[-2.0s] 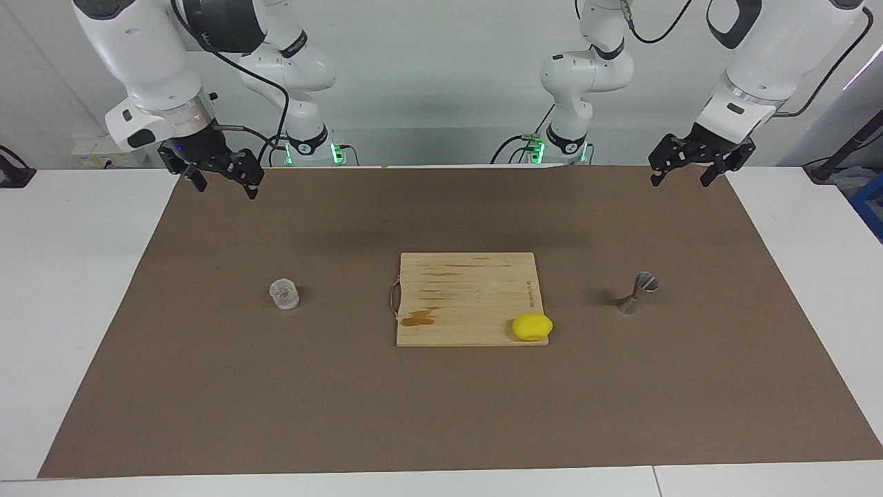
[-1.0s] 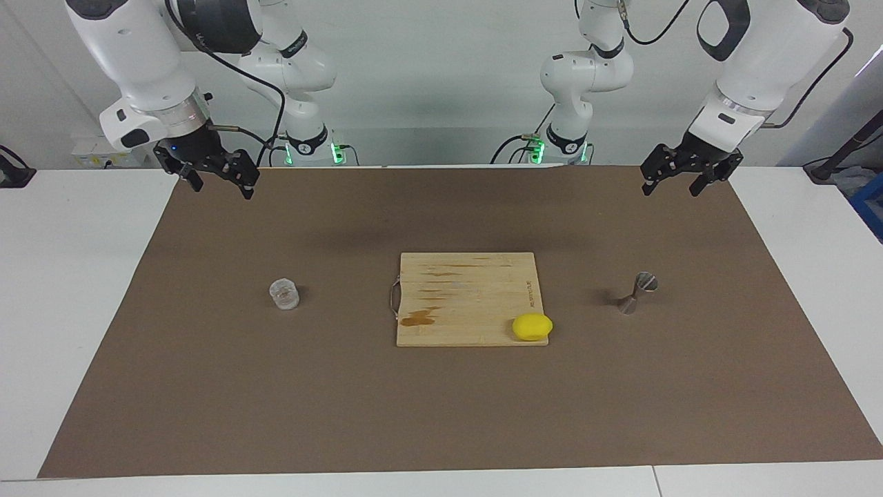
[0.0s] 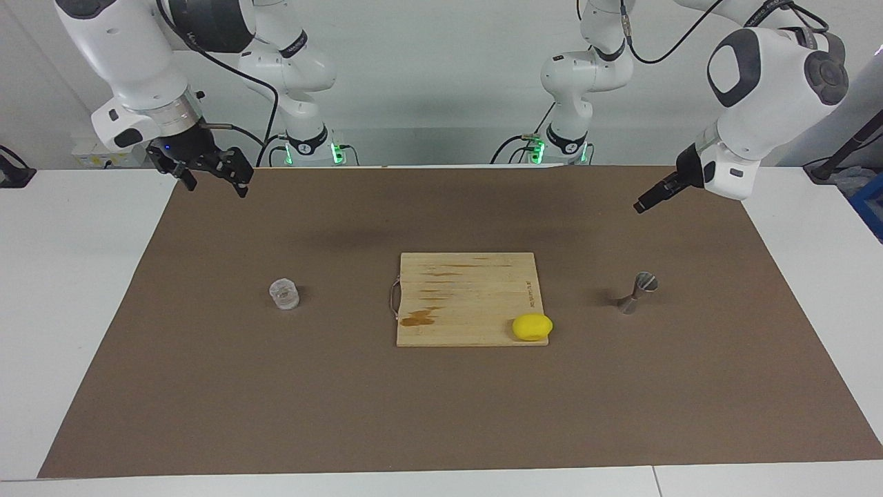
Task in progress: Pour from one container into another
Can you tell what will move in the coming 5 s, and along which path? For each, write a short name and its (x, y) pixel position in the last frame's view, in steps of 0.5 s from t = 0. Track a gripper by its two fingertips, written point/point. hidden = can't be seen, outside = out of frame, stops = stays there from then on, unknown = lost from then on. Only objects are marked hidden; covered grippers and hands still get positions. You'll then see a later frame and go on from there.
robot's left gripper: (640, 208)/(669, 191) (656, 237)/(660, 206) (680, 262)/(661, 229) (678, 267)/(652, 235) (671, 272)/(644, 240) (666, 273)/(640, 241) (658, 276)/(636, 245) (669, 292)/(645, 259) (665, 297)/(641, 265) (661, 302)/(638, 271) (659, 302)/(637, 273)
robot's right gripper: (194, 187)/(242, 193) (198, 187)/(246, 192) (196, 186)/(243, 193) (196, 199)/(237, 216) (214, 219)/(238, 248) (240, 256)/(248, 294) (248, 275)/(247, 314) (254, 273)/(251, 310) (258, 273)/(253, 310) (256, 277)/(252, 312) (257, 283)/(253, 317)

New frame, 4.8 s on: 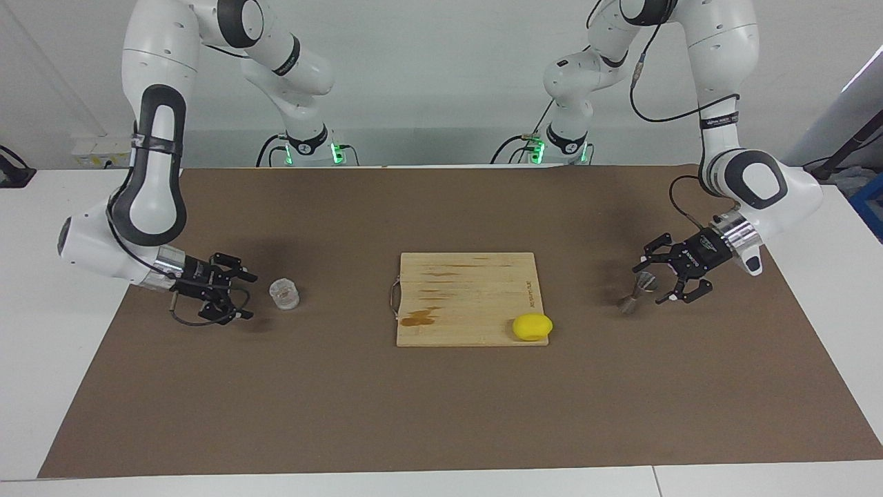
small clear glass cup: (284, 294) (284, 294) (284, 294) (284, 294) (284, 294) (284, 294) (284, 294) (284, 293) (284, 293) (291, 290) (313, 286)
metal jigger: (637, 293) (637, 293) (636, 291) (624, 278) (558, 265) (505, 270) (455, 276) (438, 284) (436, 286) (432, 284) (428, 280)
robot's left gripper: (659, 302)/(637, 273) (657, 301)/(638, 276) (653, 295)/(639, 278) (639, 283)/(626, 264) (567, 270)/(559, 250) (493, 279)/(484, 260) (455, 281)/(443, 264) (444, 290)/(431, 274) (441, 294)/(428, 277) (437, 292)/(424, 275) (438, 290)/(417, 264)
robot's right gripper: (255, 281)/(251, 315) (263, 285)/(259, 319) (275, 281)/(272, 313) (279, 281)/(276, 313) (288, 280)/(287, 312) (286, 280)/(285, 312) (287, 280)/(286, 312) (288, 285)/(288, 308) (289, 289)/(288, 306) (291, 286)/(290, 304) (316, 285)/(314, 304)

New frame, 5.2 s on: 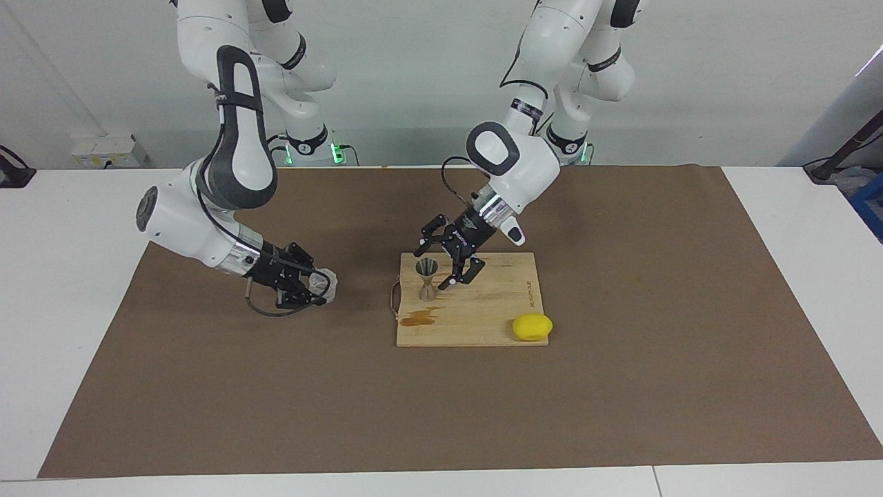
small clear glass cup: (323, 284) (332, 277) (360, 272) (380, 270) (402, 267) stops
robot's left gripper: (441, 289)/(417, 259) (448, 271)/(426, 237) (553, 267)/(539, 230) (626, 266)/(618, 230) (650, 265)/(656, 233) (648, 230)/(682, 220) (641, 194)/(681, 193) (644, 192)/(685, 192) (652, 192)/(694, 193) (651, 188)/(695, 188) (657, 179)/(702, 179)
robot's right gripper: (323, 283)/(321, 302) (337, 274)/(336, 293) (357, 271)/(356, 291) (382, 269)/(382, 288) (396, 267)/(398, 286) (396, 267)/(401, 285) (397, 267)/(404, 284) stops

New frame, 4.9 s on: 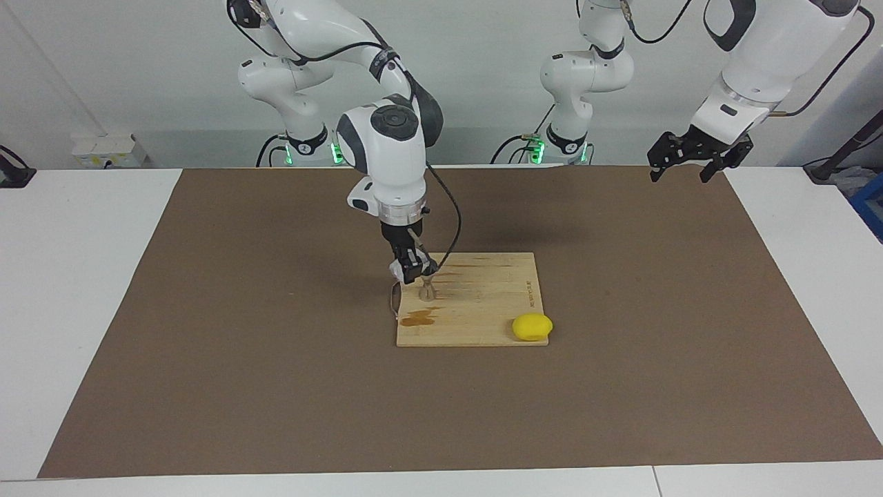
small clear glass cup: (408, 265) (407, 266) (400, 269) (367, 282) (336, 296) (310, 312) (295, 316) stops
robot's right gripper: (400, 265)/(408, 281) (398, 265)/(405, 281) (396, 266)/(401, 283) (377, 277)/(380, 296) (332, 295)/(331, 314) (313, 310)/(311, 329) (299, 313)/(296, 332) (297, 304)/(293, 334) (274, 284)/(276, 314) (278, 270)/(302, 290) (272, 253)/(307, 266)

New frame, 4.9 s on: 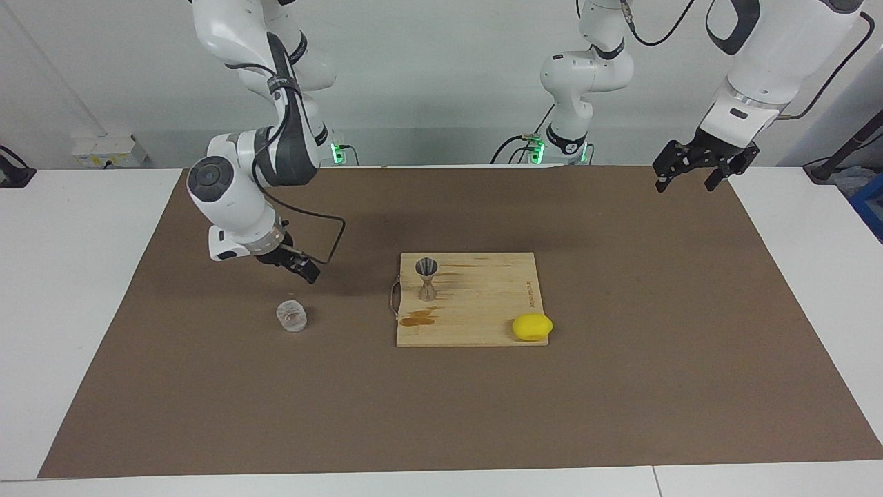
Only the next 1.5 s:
robot's right gripper: (276, 257)/(310, 271) (239, 217)/(279, 226) (191, 187)/(237, 197) (201, 186)/(249, 194)

